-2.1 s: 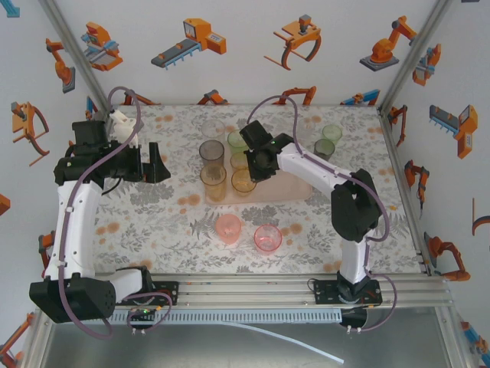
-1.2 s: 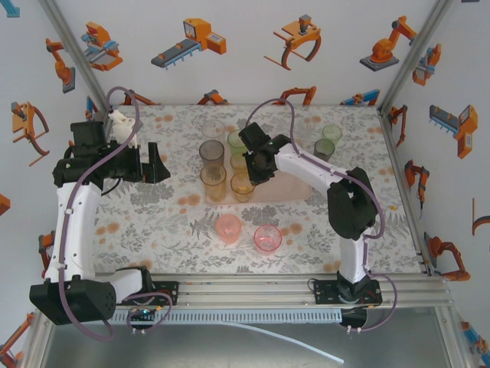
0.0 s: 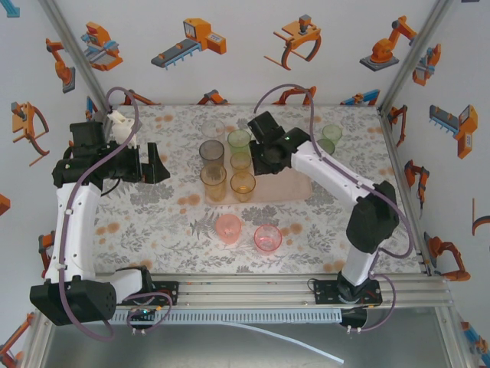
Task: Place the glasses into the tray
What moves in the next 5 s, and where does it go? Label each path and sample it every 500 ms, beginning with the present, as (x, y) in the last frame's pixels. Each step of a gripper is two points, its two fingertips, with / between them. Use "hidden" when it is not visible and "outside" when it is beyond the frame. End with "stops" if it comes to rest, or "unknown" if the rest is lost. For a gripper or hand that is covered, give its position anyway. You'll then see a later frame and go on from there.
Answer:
clear pink glass: (268, 238) (268, 238) (268, 238) (268, 238) (268, 238) (268, 238) (269, 238) (270, 238) (271, 238) (272, 235) (273, 222)
robot's right gripper: (258, 162)/(268, 160) (283, 190)/(294, 188) (283, 212)/(292, 209) (277, 220)/(286, 217) (274, 224)/(284, 221) (276, 225)/(284, 222) (276, 225)/(284, 222) (278, 225)/(284, 223) (281, 223)/(282, 223) (282, 222)/(283, 221) (284, 208)/(285, 208)

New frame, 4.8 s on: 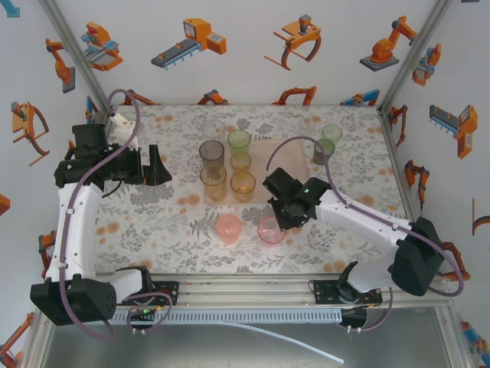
clear pink glass: (272, 232) (276, 208) (278, 176) (271, 154) (267, 145) stops
robot's right gripper: (282, 216)/(283, 216) (288, 194)/(289, 194) (292, 166)/(293, 166) (283, 143)/(284, 143) (279, 133)/(280, 133) (278, 131)/(279, 131) (276, 131)/(280, 131) (275, 131)/(280, 131) (273, 131)/(280, 131) (273, 127)/(281, 127) (274, 124)/(282, 124)

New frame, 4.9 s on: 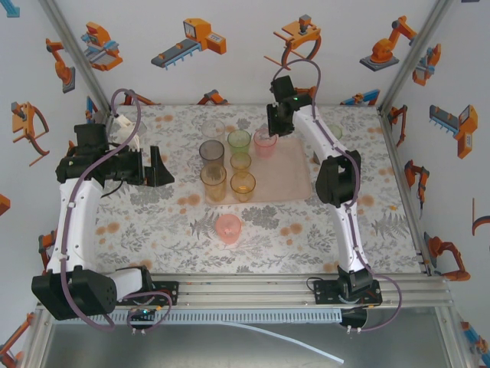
robot's left gripper: (148, 164)/(170, 167) (147, 163)/(169, 167) (145, 165)/(168, 168) (142, 164)/(166, 167) (142, 166)/(166, 169) (141, 166)/(165, 169) stops
robot's right gripper: (273, 125)/(282, 125) (279, 111)/(288, 110) (286, 136)/(295, 135) (286, 163)/(296, 161) (281, 172)/(292, 169) (261, 193)/(272, 189) (241, 207)/(251, 203) (234, 209)/(245, 204) (231, 212)/(241, 207) stops

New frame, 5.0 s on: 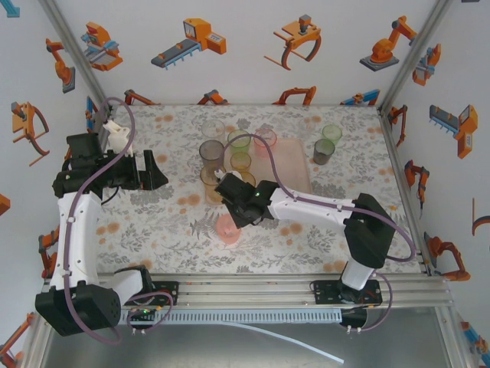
frosted salmon glass: (228, 229) (230, 230) (230, 230) (234, 231) (240, 233) (245, 234) (270, 220) (289, 204) (282, 189) (274, 174) (268, 164)
robot's right gripper: (235, 212)/(240, 209) (237, 211)/(239, 210) (237, 211)/(238, 210) (237, 210)/(237, 210) (240, 210)/(240, 210) (253, 215)/(253, 215) (281, 212)/(281, 212) (306, 181)/(306, 181) (291, 154)/(291, 154) (283, 149)/(283, 149) (280, 149)/(280, 149)

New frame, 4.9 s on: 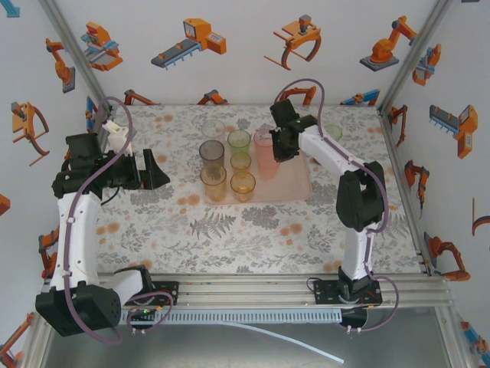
robot's right gripper: (281, 150)/(281, 150) (279, 151)/(279, 151) (279, 151)/(280, 151) (276, 151)/(282, 150) (275, 147)/(283, 146) (278, 137)/(287, 136) (296, 147)/(306, 146) (327, 161)/(338, 163) (337, 154)/(347, 158) (337, 140)/(347, 144) (335, 137)/(344, 141)

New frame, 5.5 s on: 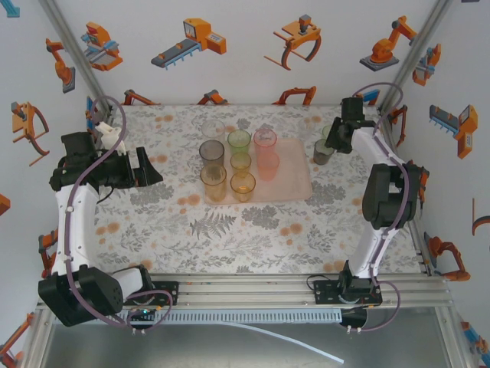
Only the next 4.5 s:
small dark grey glass: (324, 152) (324, 152) (322, 152) (321, 153) (322, 151) (317, 156) (289, 171) (282, 178) (275, 185) (272, 188)
robot's right gripper: (335, 138)/(345, 141) (333, 142)/(342, 145) (335, 143)/(340, 144) (337, 143)/(339, 144) (340, 142)/(340, 143) (340, 144)/(341, 145) (306, 158)/(307, 158) (297, 165)/(298, 165) (288, 172)/(289, 172) (285, 173)/(286, 173)

